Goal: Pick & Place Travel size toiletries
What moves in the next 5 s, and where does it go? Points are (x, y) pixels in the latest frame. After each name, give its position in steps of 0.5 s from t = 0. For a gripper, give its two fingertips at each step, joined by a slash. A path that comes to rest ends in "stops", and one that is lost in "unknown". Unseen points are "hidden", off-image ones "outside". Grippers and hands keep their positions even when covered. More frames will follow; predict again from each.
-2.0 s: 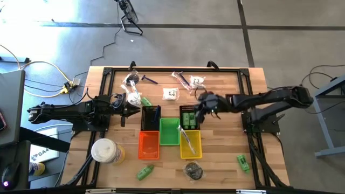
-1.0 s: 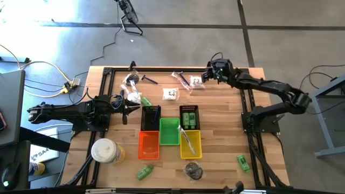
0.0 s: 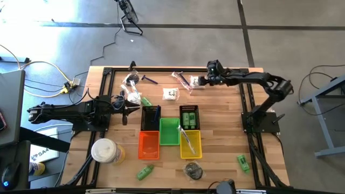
white cotton packet: (197, 82) (197, 82) (199, 82) (198, 81) (199, 73) (192, 78) (185, 89) (183, 108) (188, 112) (190, 111) (190, 110)
robot's right gripper: (199, 82)/(206, 82) (199, 83)/(204, 83) (201, 85)/(203, 85) (202, 83)/(202, 83) (204, 71)/(204, 71) (197, 76)/(197, 76) (191, 88)/(191, 88) (185, 101)/(185, 101) (183, 104)/(183, 104) (194, 98)/(194, 98) (195, 100)/(198, 97)

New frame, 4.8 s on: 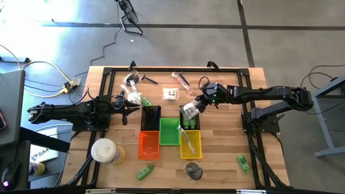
white cotton packet: (190, 110) (190, 110) (190, 110) (190, 110) (189, 108) (188, 98) (188, 89) (188, 88) (187, 88) (181, 89) (173, 93)
robot's left gripper: (140, 106)/(140, 108) (140, 106)/(140, 108) (140, 106)/(140, 108) (140, 106)/(140, 108) (140, 106)/(140, 108) (140, 106)/(140, 108) (140, 104)/(140, 106) (140, 102)/(141, 105) (140, 101)/(141, 108) (142, 99)/(142, 107) (147, 98)/(148, 105)
robot's right gripper: (195, 99)/(197, 98) (194, 103)/(200, 98) (191, 110)/(196, 104) (192, 108)/(194, 106) (193, 107)/(193, 107) (193, 96)/(193, 96) (193, 87)/(193, 87) (193, 87)/(193, 87) (193, 87)/(193, 87) (186, 88)/(186, 88) (177, 93)/(177, 93)

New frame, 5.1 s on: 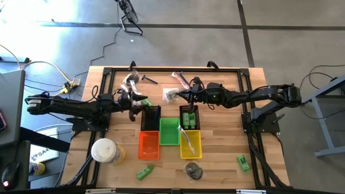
white cotton packet: (172, 94) (172, 95) (172, 96) (171, 98) (171, 100) (171, 100) (172, 101) (171, 102) (167, 107) (153, 126) (152, 132)
robot's left gripper: (148, 97)/(149, 105) (156, 97)/(157, 104) (166, 96)/(168, 103) (169, 97)/(171, 104) (170, 98)/(170, 103) (170, 100)/(170, 102) (170, 101)/(170, 102) (170, 103)/(170, 103) (164, 106)/(164, 107) (151, 124)/(151, 125) (145, 133)/(145, 134)
robot's right gripper: (177, 93)/(177, 93) (177, 94)/(177, 94) (177, 95)/(177, 95) (176, 99)/(176, 99) (175, 99)/(175, 99) (175, 100)/(175, 100) (175, 99)/(176, 96) (181, 99)/(184, 90) (188, 97)/(191, 88) stops

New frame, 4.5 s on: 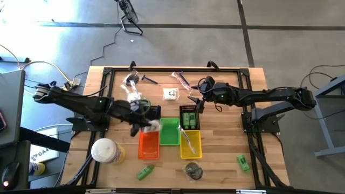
white cotton packet: (153, 126) (152, 132) (151, 139) (150, 142) (150, 143) (148, 148) stops
robot's left gripper: (151, 124)/(151, 125) (145, 133)/(145, 134) (148, 139)/(148, 140) (147, 139)/(147, 141) (148, 137)/(148, 143) (146, 142)/(145, 148) (151, 128)/(151, 135) (150, 119)/(150, 121) (150, 117)/(150, 117) (140, 104)/(140, 104) (134, 93)/(134, 93)

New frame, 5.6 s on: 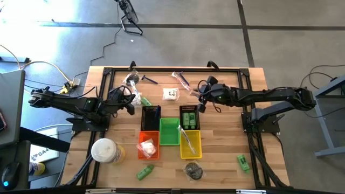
robot's left gripper: (135, 94)/(135, 94) (134, 95)/(134, 95) (134, 96)/(134, 96) (139, 98)/(139, 98) (135, 96)/(135, 96) (131, 89)/(131, 89) (128, 89)/(134, 90) (127, 89)/(135, 91) (124, 94)/(132, 93) stops
robot's right gripper: (193, 93)/(193, 91) (204, 90)/(204, 90) (213, 85)/(213, 84) stops

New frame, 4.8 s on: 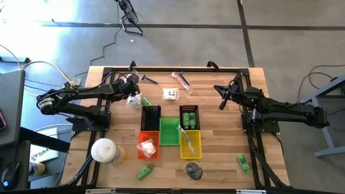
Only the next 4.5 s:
wrapped white toothbrush: (135, 91) (135, 91) (135, 90) (136, 89) (137, 88) (138, 86) (141, 83) (145, 81) (150, 84) (160, 95)
dark round item in clear bag: (132, 79) (132, 79) (133, 79) (135, 79) (138, 78) stops
robot's left gripper: (125, 93)/(132, 90) (124, 95)/(131, 93) (126, 95)/(133, 93) (128, 94)/(131, 93) (130, 92)/(131, 92) (132, 87)/(133, 87) (140, 82)/(141, 82) (144, 83)/(145, 84) (149, 88)/(150, 89) (157, 98)/(157, 99)
robot's right gripper: (214, 86)/(214, 86) (214, 86)/(214, 86) (214, 86)/(214, 86) (214, 86)/(214, 86) (214, 86)/(214, 86) (214, 87)/(214, 87) (214, 87)/(214, 87) (214, 86)/(214, 86) (208, 88)/(208, 88) (203, 87)/(203, 87)

